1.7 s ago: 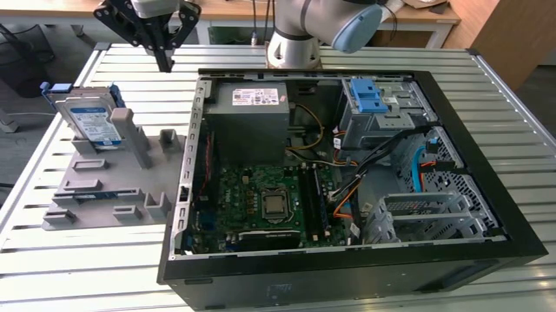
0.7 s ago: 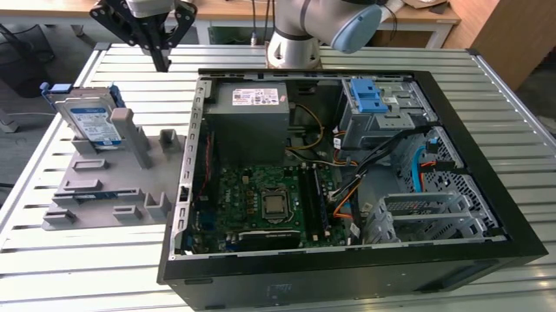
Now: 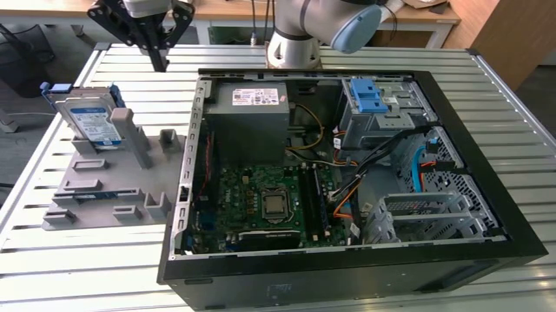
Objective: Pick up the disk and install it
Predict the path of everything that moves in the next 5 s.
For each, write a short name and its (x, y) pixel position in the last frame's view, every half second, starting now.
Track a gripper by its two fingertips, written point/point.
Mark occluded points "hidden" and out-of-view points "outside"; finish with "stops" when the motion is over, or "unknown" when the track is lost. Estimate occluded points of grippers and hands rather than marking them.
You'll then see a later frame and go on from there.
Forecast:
gripper: (164, 71)/(164, 71) (163, 71)/(162, 71) (161, 71)/(161, 71) (160, 71)/(160, 71) (159, 71)/(158, 71) (158, 71)/(157, 71) (156, 71)/(156, 71) (155, 71)/(155, 71) (153, 71)/(152, 71) (147, 70)/(147, 70) (139, 69)/(138, 69)

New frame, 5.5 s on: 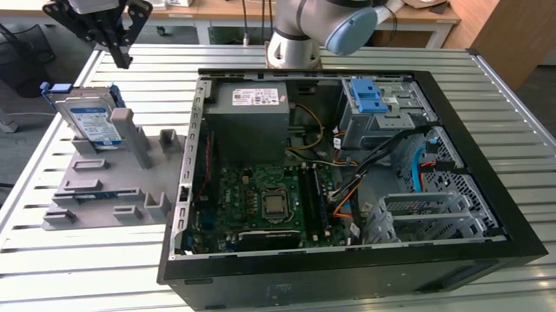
gripper: (127, 68)/(127, 68) (114, 69)/(114, 69) (99, 69)/(99, 69) (85, 71)/(84, 71) (73, 72)/(73, 72) (62, 72)/(62, 72) (52, 72)/(52, 72) stops

